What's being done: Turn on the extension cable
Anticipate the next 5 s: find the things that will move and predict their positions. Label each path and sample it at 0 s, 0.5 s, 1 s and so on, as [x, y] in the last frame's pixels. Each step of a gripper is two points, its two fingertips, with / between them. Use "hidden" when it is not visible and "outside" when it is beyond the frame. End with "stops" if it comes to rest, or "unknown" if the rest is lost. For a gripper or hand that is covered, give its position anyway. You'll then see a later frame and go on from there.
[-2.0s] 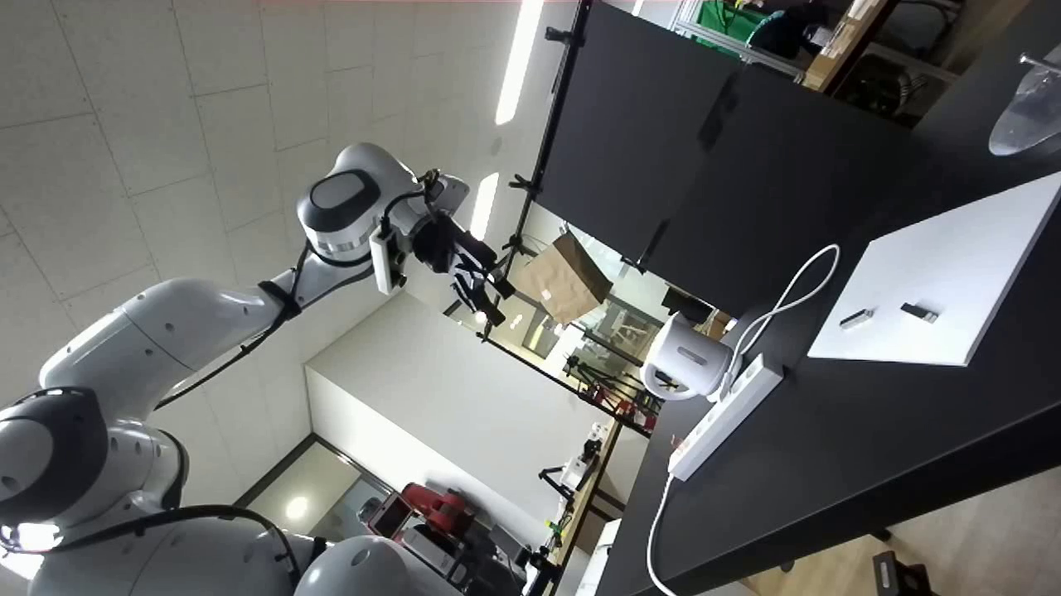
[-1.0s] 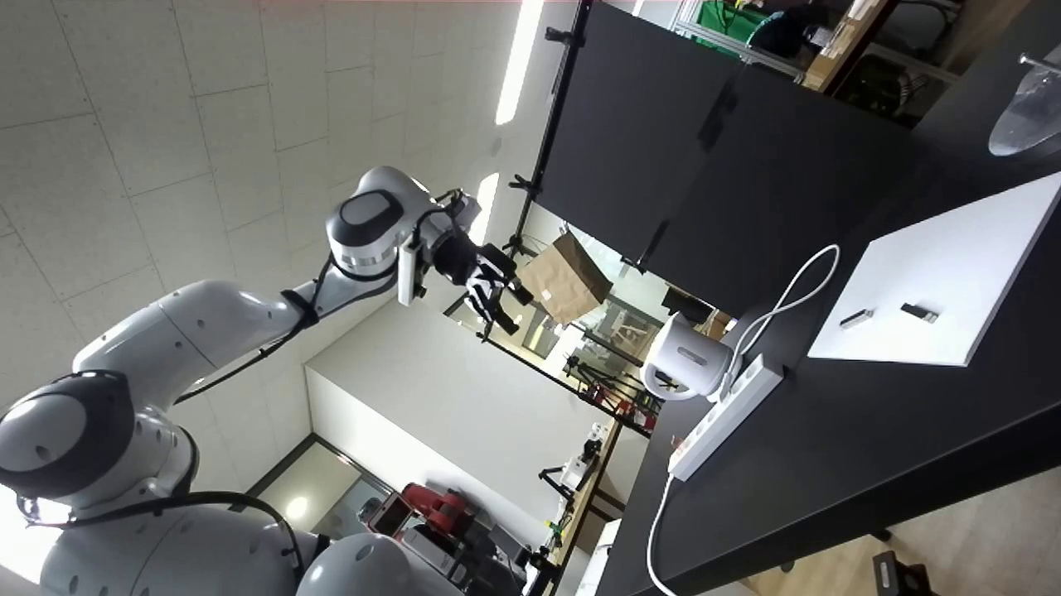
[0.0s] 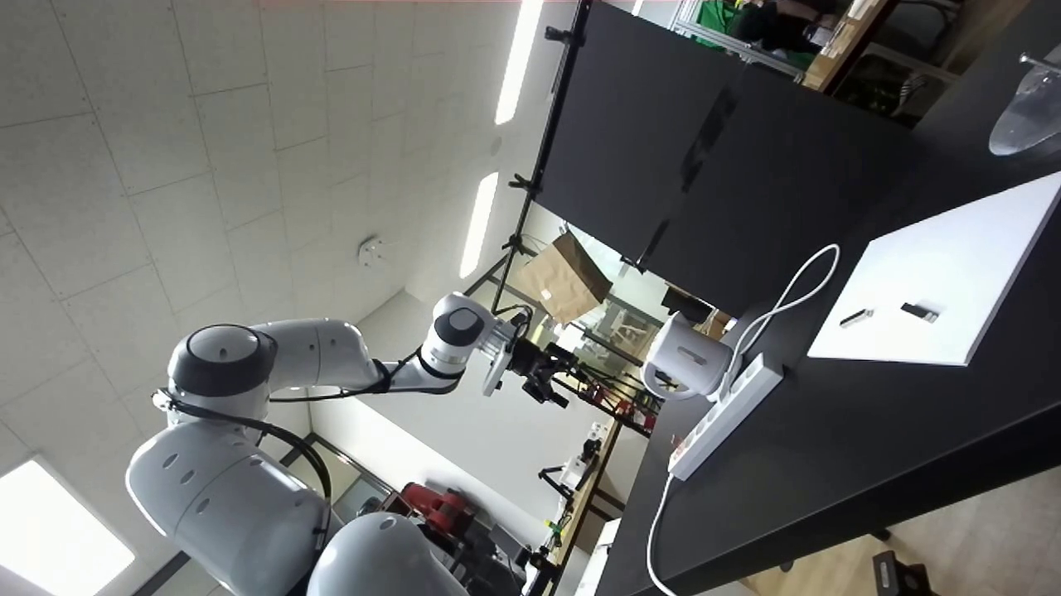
gripper: [586, 381]/[569, 405] [586, 377]/[569, 401] [589, 377]/[571, 401] [602, 388]/[587, 409] [613, 411]/[607, 419] [628, 431]/[628, 431] [645, 438]/[645, 438] [655, 442]/[655, 442] [662, 440]/[661, 440] [670, 440]/[669, 440] [673, 440]/[673, 440]

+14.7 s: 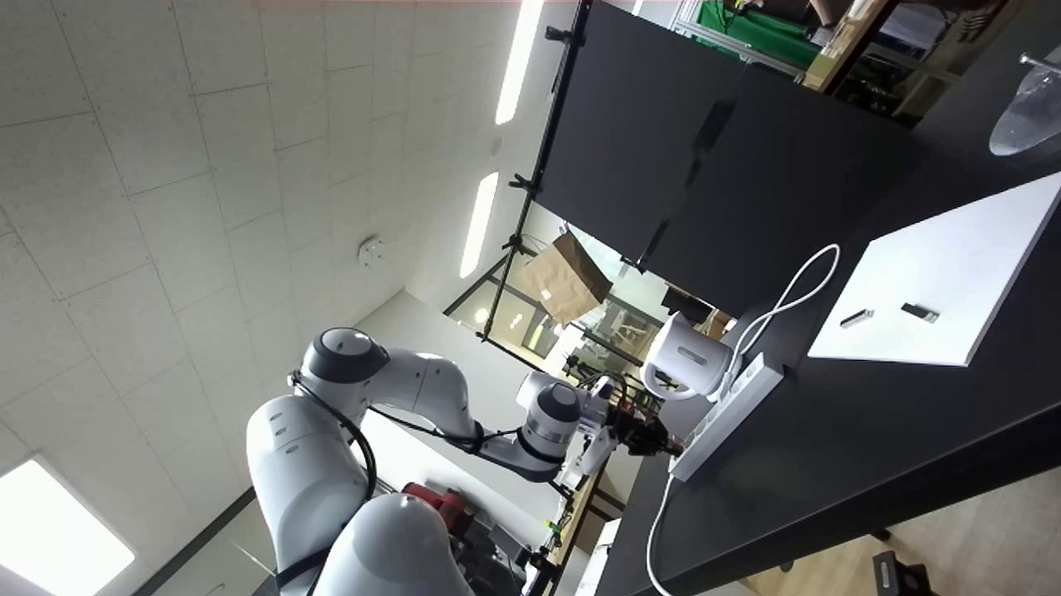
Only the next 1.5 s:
gripper: [682, 452]/[682, 452] [681, 451]/[681, 451] [672, 436]/[672, 436] [668, 419]/[660, 428]

